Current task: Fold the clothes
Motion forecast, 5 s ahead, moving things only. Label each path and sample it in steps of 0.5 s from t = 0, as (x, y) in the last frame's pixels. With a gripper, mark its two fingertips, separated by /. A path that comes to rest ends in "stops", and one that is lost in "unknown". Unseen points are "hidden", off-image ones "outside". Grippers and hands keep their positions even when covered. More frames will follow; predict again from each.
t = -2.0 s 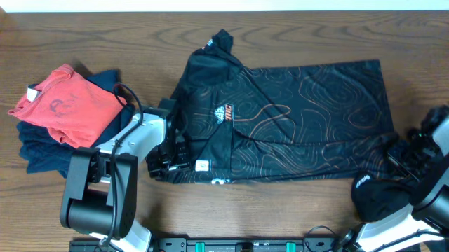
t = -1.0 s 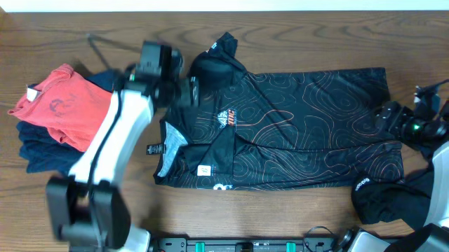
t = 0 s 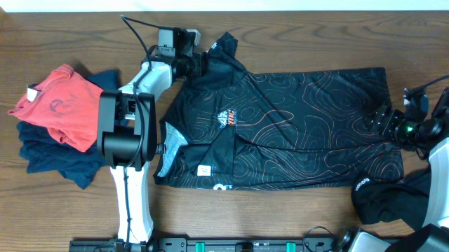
black patterned jersey: (278, 129) (278, 129) (278, 129) (278, 129) (278, 129) (278, 132) (277, 141) (277, 155) stops
robot's left gripper: (201, 64)/(206, 64) (203, 65)/(203, 65) (201, 74)/(202, 74) (201, 76)/(201, 76) (200, 77)/(201, 77) (200, 77)/(200, 77) (189, 107)/(190, 107) (185, 150)/(186, 150) (180, 170)/(185, 169) (179, 166)/(189, 163) (180, 159)/(190, 157)
robot's right gripper: (364, 118)/(385, 129) (381, 112)/(399, 121) (374, 76)/(398, 86) (368, 67)/(390, 77) (374, 70)/(384, 75) (376, 79)/(376, 79) (397, 102)/(397, 102) (400, 145)/(400, 145) (394, 151)/(404, 154) (383, 152)/(403, 160) (383, 149)/(389, 151)

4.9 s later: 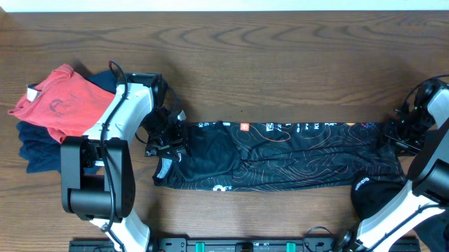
black patterned jersey: (276, 156) (276, 155) (265, 154) (252, 155) stops
robot's left gripper: (180, 160)/(190, 157) (178, 154)/(187, 152) (174, 151)/(182, 148) (174, 151)/(182, 148) (174, 151)/(182, 149) (174, 151)/(182, 149) (174, 151)/(182, 148) (174, 151)/(182, 148) (173, 151)/(184, 147) (171, 152)/(186, 147) (168, 157)/(192, 150)
robot's right gripper: (379, 148)/(396, 155) (388, 146)/(388, 146) (361, 131)/(361, 131) (303, 136)/(303, 136) (277, 143)/(287, 140) (290, 142)/(306, 139) (290, 151)/(297, 150) (277, 168)/(277, 167) (267, 177)/(273, 173) (266, 159)/(272, 154) (291, 135)/(303, 131)

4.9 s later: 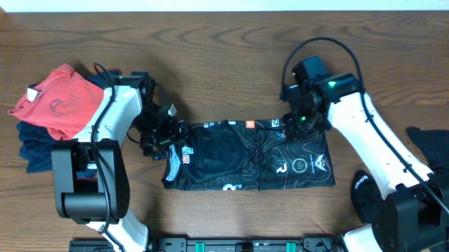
black patterned jersey: (250, 155) (250, 155) (251, 155) (245, 155) (219, 153) (227, 155) (238, 156) (244, 156) (244, 155) (244, 155) (253, 160)
robot's left gripper: (167, 155)/(191, 147) (167, 163)/(192, 156) (181, 162)/(186, 160) (178, 157)/(178, 157) (150, 132)/(151, 132) (232, 148)/(233, 149) (254, 146)/(255, 146) (278, 152)/(298, 157) (211, 136)/(232, 135) (186, 127)/(208, 123) (186, 127)/(208, 123)
robot's right gripper: (288, 136)/(300, 132) (292, 135)/(303, 131) (292, 135)/(303, 131) (293, 134)/(305, 131) (326, 128)/(339, 128) (329, 128)/(342, 128) (328, 129)/(342, 129) (326, 129)/(342, 129) (281, 130)/(297, 126) (254, 163)/(264, 159) (277, 188)/(285, 186)

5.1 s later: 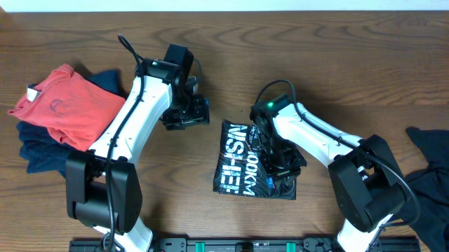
robot's left gripper: (186, 127)/(208, 123) (186, 127)/(208, 123) (186, 127)/(208, 123) (186, 127)/(208, 123) (186, 127)/(208, 123) (186, 127)/(208, 123) (186, 127)/(208, 123) (184, 127)/(211, 123) (208, 128)/(237, 127) (221, 141)/(245, 141) (243, 147)/(244, 147)
robot's right gripper: (277, 188)/(285, 185) (271, 152)/(285, 147) (268, 151)/(282, 143) (287, 132)/(287, 132) (285, 140)/(294, 137) (269, 147)/(283, 139) (287, 140)/(287, 140) (296, 135)/(308, 132) (305, 132)/(321, 130) (321, 126)/(341, 127) (321, 127)/(342, 128)

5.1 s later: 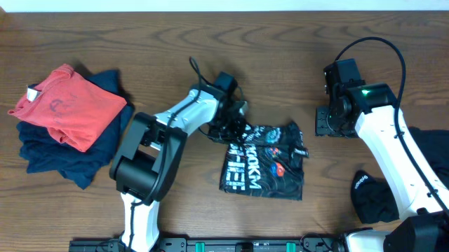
black patterned jersey: (264, 162) (180, 120) (114, 100) (78, 98) (68, 102) (66, 101) stops
robot's left gripper: (239, 143)/(240, 143) (152, 105)/(153, 105) (83, 81)/(84, 81) (23, 87)/(28, 85) (13, 94)/(45, 75) (87, 83)/(114, 71) (95, 90)/(115, 82) (104, 90)/(106, 89) (96, 91)/(115, 85) (102, 93)/(115, 89) (109, 96)/(110, 96)

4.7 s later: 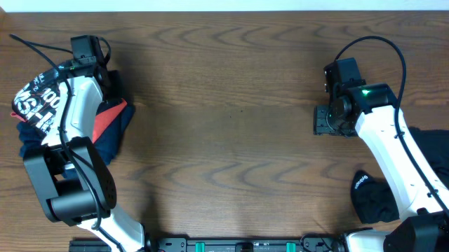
robot's left gripper: (105, 92)/(109, 91) (114, 101)/(115, 100) (110, 107)/(131, 103) (171, 107)/(202, 113) (154, 116)/(194, 127) (134, 162)/(174, 174) (133, 168)/(173, 180) stops
robot's right gripper: (319, 126)/(342, 127) (319, 126)/(342, 127) (312, 125)/(348, 126) (305, 88)/(341, 93) (341, 106)/(381, 116) (365, 173)/(407, 185) (362, 182)/(404, 195) (360, 169)/(400, 182) (338, 138)/(377, 144) (323, 142)/(363, 138) (322, 143)/(362, 138)

